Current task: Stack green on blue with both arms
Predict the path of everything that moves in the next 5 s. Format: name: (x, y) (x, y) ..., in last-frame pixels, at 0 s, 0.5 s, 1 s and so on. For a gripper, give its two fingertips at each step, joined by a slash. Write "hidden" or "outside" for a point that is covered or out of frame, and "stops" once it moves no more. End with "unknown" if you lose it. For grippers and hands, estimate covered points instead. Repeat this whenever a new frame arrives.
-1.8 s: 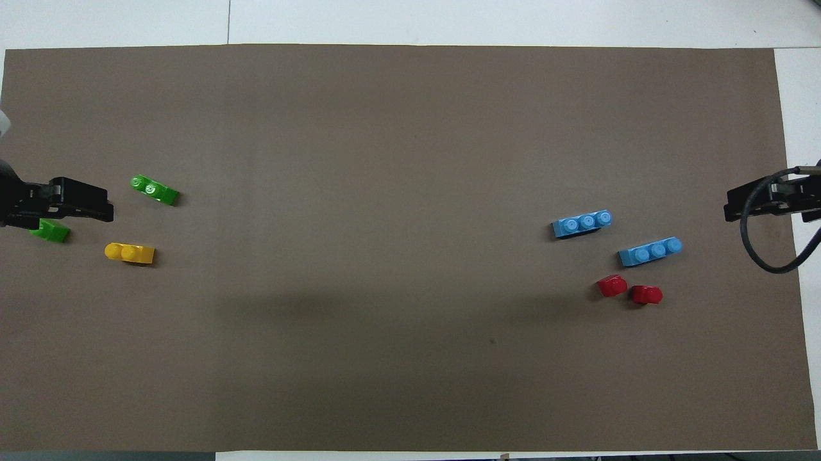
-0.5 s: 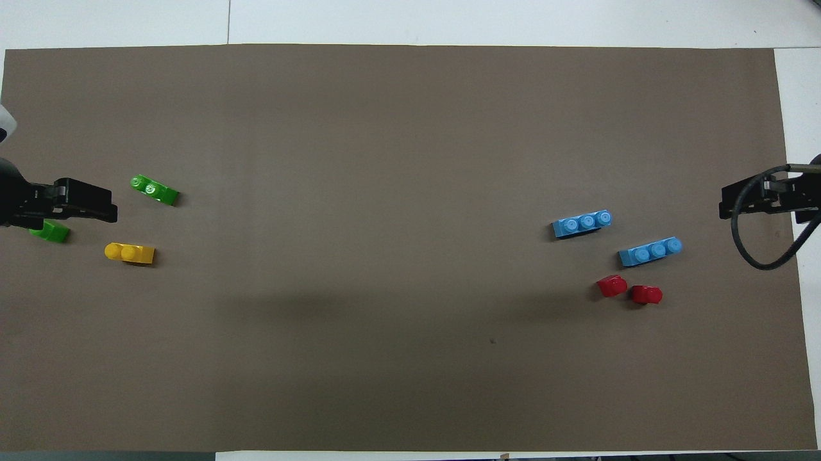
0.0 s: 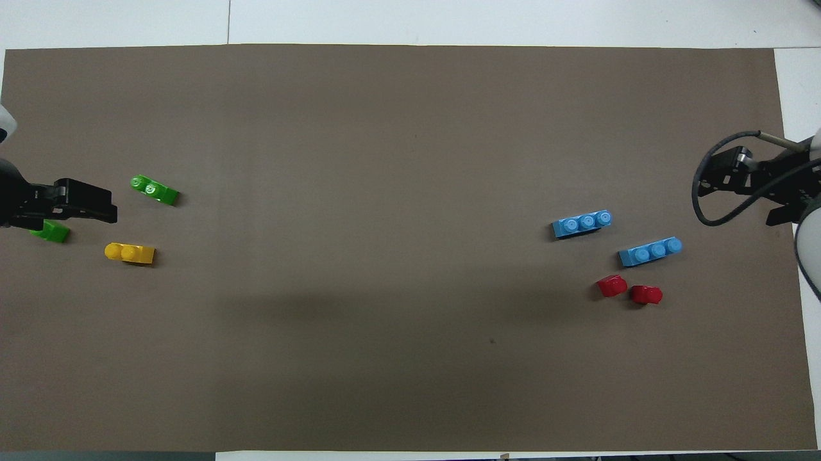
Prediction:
robot's left gripper: (107, 214)/(37, 223) (114, 212)/(50, 239) (111, 212)/(61, 252) (130, 200)/(94, 246) (137, 187)/(111, 233) (131, 176)/(113, 222) (137, 159)/(123, 204) (139, 157)/(127, 200) (142, 161)/(130, 204) (147, 163)/(135, 205) (149, 173)/(141, 201)
robot's right gripper: (743, 213)/(684, 180) (658, 211)/(628, 161) (635, 213)/(613, 163) (629, 219)/(612, 171) (627, 229)/(609, 184) (622, 230)/(605, 186) (616, 240)/(598, 197) (616, 239)/(601, 196) (608, 239)/(594, 196) (602, 235)/(592, 205) (596, 228)/(591, 212)

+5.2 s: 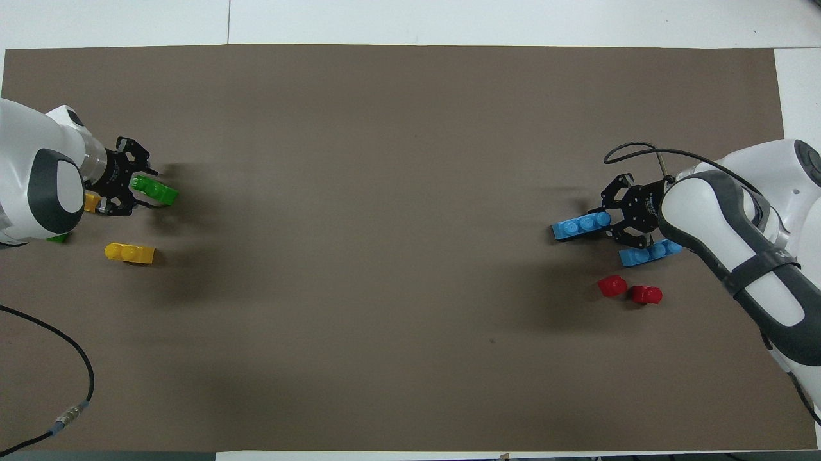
green brick: (155, 191) (159, 184) (173, 184) (200, 185) (249, 195) (327, 227) (348, 239) (390, 257) (398, 261) stops
long blue brick: (581, 225) (509, 220) (475, 231) (426, 248) (419, 252) (405, 259) (411, 260) stops
robot's left gripper: (149, 179)/(144, 195) (154, 175)/(149, 190) (151, 167)/(146, 185) (194, 175)/(191, 194) (272, 196)/(271, 215) (319, 221)/(320, 239) (354, 238)/(354, 257) (378, 247)/(379, 265) (388, 251)/(388, 268) stops
robot's right gripper: (592, 223)/(587, 207) (525, 225)/(519, 208) (462, 243)/(459, 226) (442, 255)/(441, 237) (428, 261)/(427, 244) (424, 266)/(423, 249) stops

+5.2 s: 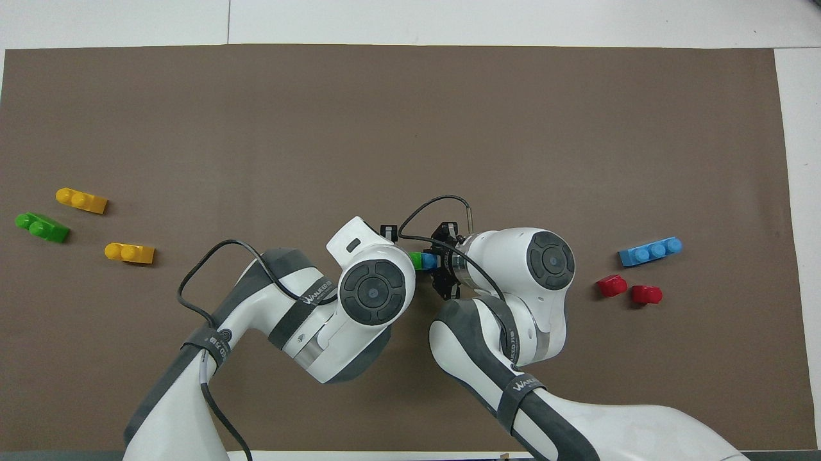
robot's left gripper: (388, 239)/(388, 278) (351, 212)/(351, 260) (277, 181)/(273, 230) (208, 160)/(195, 210) (166, 159)/(129, 201) (133, 164)/(78, 190) (121, 181)/(57, 191) (115, 191)/(49, 198) (108, 196)/(39, 204) stops
robot's right gripper: (429, 269)/(428, 252) (429, 269)/(428, 252) (429, 269)/(428, 252) (432, 274)/(431, 250) (454, 280)/(451, 236) (516, 265)/(506, 221) (549, 249)/(535, 206) (599, 233)/(572, 193) (682, 210)/(634, 183) (743, 218)/(684, 202) (765, 224)/(702, 214)

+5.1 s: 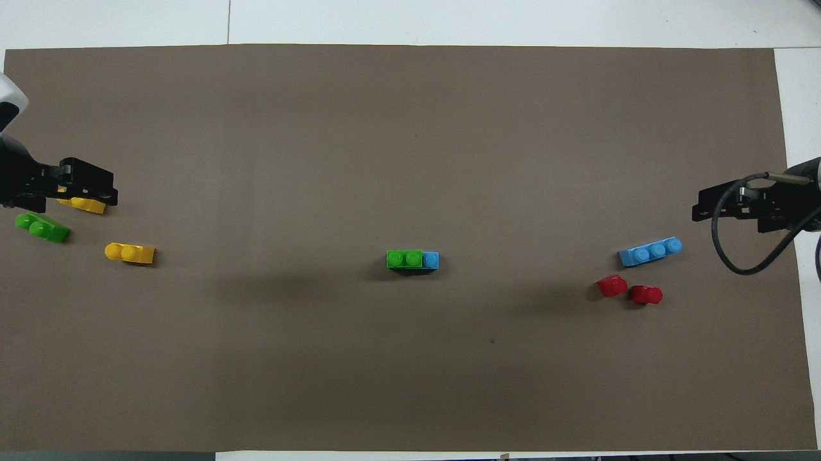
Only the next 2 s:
robot's right gripper: (768, 224)/(704, 214) (797, 234)/(727, 226) (807, 234)/(735, 226) stops

